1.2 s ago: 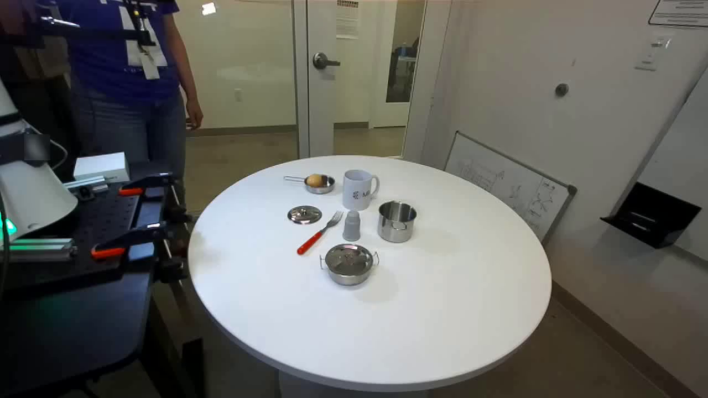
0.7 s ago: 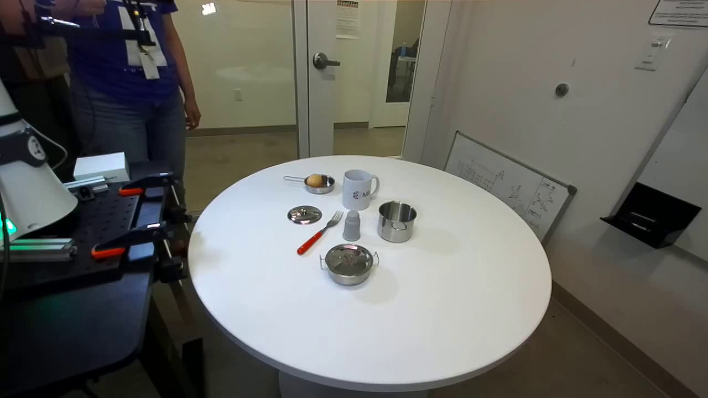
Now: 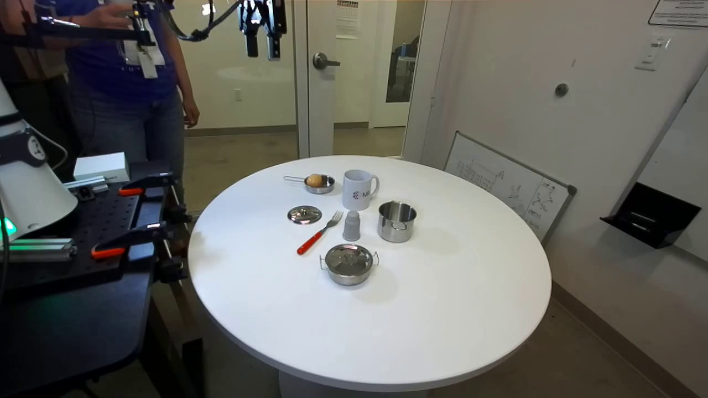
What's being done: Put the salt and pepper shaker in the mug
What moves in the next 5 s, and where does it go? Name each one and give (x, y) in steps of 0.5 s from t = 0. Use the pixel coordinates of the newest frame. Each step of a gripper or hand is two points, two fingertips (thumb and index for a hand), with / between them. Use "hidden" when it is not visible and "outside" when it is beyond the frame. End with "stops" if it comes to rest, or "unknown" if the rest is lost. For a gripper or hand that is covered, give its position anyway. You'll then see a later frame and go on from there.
human hand on the left: (128, 8)/(132, 22) outside (95, 3)/(100, 17) (88, 3)/(93, 14) (80, 2)/(85, 11) (75, 1)/(79, 8) (105, 3)/(103, 16) (109, 10)/(108, 23) (108, 12)/(107, 24) (101, 6)/(101, 18) (96, 2)/(97, 12)
gripper: (276, 61)/(255, 58) (282, 71)/(262, 67) (304, 105)/(286, 97) (337, 151)/(318, 139) (355, 175)/(337, 161) (356, 178)/(338, 163) (358, 205)/(342, 189) (363, 221)/(348, 203) (361, 226)/(349, 209) (359, 224)/(354, 216) (364, 218)/(359, 210)

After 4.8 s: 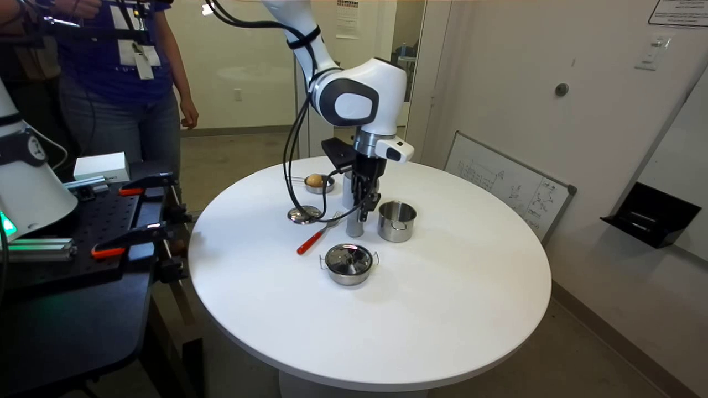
grey salt and pepper shaker: (355, 222) (361, 199) (367, 166) (366, 153) (354, 163) (355, 169) (356, 172) (356, 174) (358, 182) hidden hidden
human hand on the left: (96, 2)/(97, 12) outside outside outside outside (129, 0)/(135, 8) (131, 2)/(136, 13) (131, 3)/(137, 16) (129, 1)/(135, 11) outside outside
gripper: (362, 222)/(357, 214) (367, 201)/(361, 194) (373, 165)/(365, 159) (376, 151)/(366, 146) (363, 162)/(353, 155) (364, 169)/(354, 162) (366, 175)/(357, 168) (364, 182)/(355, 176) (369, 182)/(358, 174) (375, 179)/(365, 173) (390, 167)/(370, 155)

